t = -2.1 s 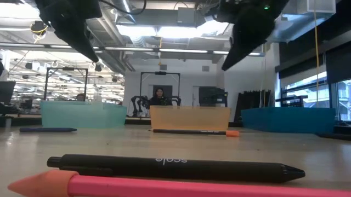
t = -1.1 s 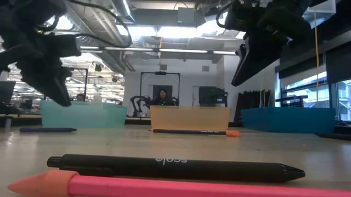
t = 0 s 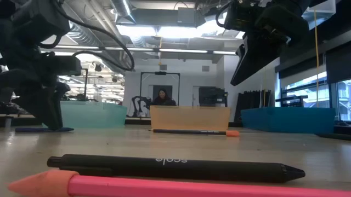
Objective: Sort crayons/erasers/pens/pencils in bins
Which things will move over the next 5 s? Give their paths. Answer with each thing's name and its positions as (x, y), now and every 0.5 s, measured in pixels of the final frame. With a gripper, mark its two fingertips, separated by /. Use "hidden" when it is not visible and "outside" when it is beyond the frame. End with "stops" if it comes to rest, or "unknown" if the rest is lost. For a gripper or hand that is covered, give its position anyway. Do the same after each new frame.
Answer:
dark blue pen: (44, 130) (44, 130) (46, 129) (47, 129) (53, 125) (75, 106) (93, 93) (98, 88) stops
robot's left gripper: (60, 128)/(57, 129) (56, 132)/(53, 133) (57, 132)/(55, 132) (57, 132)/(57, 132) (60, 128)/(60, 128) (86, 103)/(86, 103) (101, 92)/(101, 92) (108, 86)/(108, 85) stops
robot's right gripper: (235, 84)/(233, 85) (234, 84)/(232, 85) (234, 84)/(232, 85) (234, 83)/(232, 85) (234, 83)/(232, 85) (219, 70)/(217, 72) (184, 66)/(183, 66) (142, 82)/(143, 80) (123, 81)/(125, 79) (121, 79)/(122, 77) (119, 89)/(120, 86)

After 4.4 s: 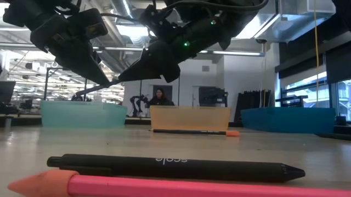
robot's left gripper: (108, 85)/(108, 85) (108, 85)/(108, 85) (108, 85)/(108, 85) (108, 85)/(108, 85) (108, 85)/(108, 85) (108, 85)/(108, 85) (109, 86)/(108, 84) (109, 86)/(107, 84) (110, 86)/(108, 84) (108, 88)/(106, 87) (103, 93)/(100, 92)
robot's right gripper: (121, 79)/(122, 77) (120, 87)/(121, 85) (117, 84)/(118, 82) (117, 84)/(118, 82) (117, 84)/(118, 83) (117, 84)/(118, 83) (117, 84)/(118, 83) (117, 84)/(118, 83) (117, 84)/(118, 83) (118, 84)/(118, 83) (120, 88)/(121, 87)

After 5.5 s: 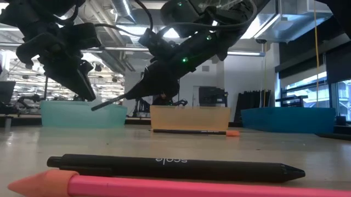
dark blue pen: (111, 101) (150, 95) (206, 77) (259, 85) hidden hidden hidden hidden hidden hidden hidden
robot's left gripper: (93, 100)/(91, 99) (88, 103)/(85, 103) (103, 94)/(101, 94) (117, 79)/(115, 79) (117, 79)/(115, 79) (117, 79)/(115, 79) (117, 79)/(115, 79) (116, 78)/(114, 77) (113, 64)/(110, 63) (110, 65)/(107, 63) (110, 64)/(107, 63)
robot's right gripper: (127, 97)/(128, 96) (159, 90)/(160, 89) (214, 70)/(215, 69) (261, 83)/(263, 82) (283, 104)/(285, 103) (269, 110)/(271, 109) (268, 111)/(272, 109) (259, 103)/(263, 100) (232, 91)/(232, 89) (236, 111)/(235, 110) (230, 120)/(229, 120)

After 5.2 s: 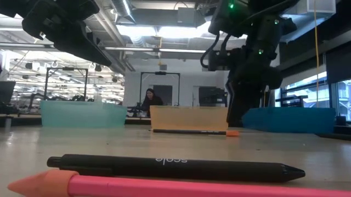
black pencil with orange eraser cap: (195, 132) (195, 132) (195, 132) (194, 132) (184, 127) (163, 100) (155, 90) (152, 87) stops
robot's left gripper: (110, 64)/(107, 63) (110, 64)/(107, 63) (110, 64)/(107, 63) (110, 64)/(107, 63) (110, 64)/(107, 63) (110, 65)/(107, 63) (112, 65)/(109, 66) (110, 74)/(107, 75) (110, 74)/(107, 75) (115, 80)/(112, 82) (115, 80)/(114, 80)
robot's right gripper: (230, 124)/(229, 123) (231, 134)/(230, 132) (231, 138)/(230, 136) (231, 138)/(230, 137) (219, 131)/(219, 131) (196, 108)/(196, 107) (186, 98)/(186, 98) (185, 97)/(185, 97) stops

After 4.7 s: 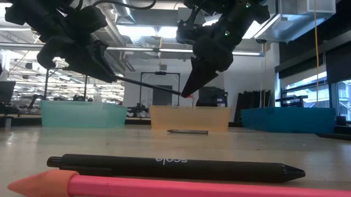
black pencil with orange eraser cap: (150, 86) (150, 86) (150, 86) (142, 89) (131, 87) (117, 73) (100, 96) hidden hidden hidden hidden
robot's left gripper: (115, 80)/(113, 81) (115, 80)/(114, 80) (113, 81)/(113, 81) (112, 82)/(112, 82) (102, 80)/(102, 80) (96, 72)/(96, 72) (80, 91)/(80, 91) (76, 99)/(76, 100) (75, 102)/(76, 103) stops
robot's right gripper: (184, 96)/(184, 96) (183, 96)/(184, 96) (183, 96)/(184, 95) (193, 102)/(193, 101) (201, 90)/(202, 89) (200, 88)/(202, 87) (199, 88)/(201, 86) (182, 74)/(185, 73) stops

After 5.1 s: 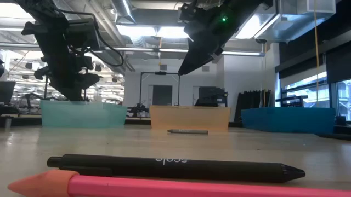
gray crayon: (188, 132) (188, 132) (188, 132) (188, 132) (188, 132) (188, 132) (190, 125) (202, 107) (226, 79) (251, 75) (274, 95)
robot's left gripper: (74, 101)/(79, 102) (84, 89)/(87, 90) (88, 80)/(88, 82) (89, 80)/(89, 81) (89, 80)/(89, 81) (89, 80)/(89, 81) (89, 80)/(89, 81) (89, 80)/(89, 81) (90, 79)/(90, 80) (101, 70)/(100, 71) (103, 65)/(101, 65)
robot's right gripper: (180, 73)/(184, 73) (183, 78)/(184, 78) (186, 114)/(187, 112) (188, 133)/(189, 130) (189, 136)/(190, 134) (190, 136)/(191, 136) (189, 133)/(190, 133) (197, 105)/(197, 105) (222, 78)/(223, 78) (251, 68)/(252, 67) (277, 93)/(278, 92)

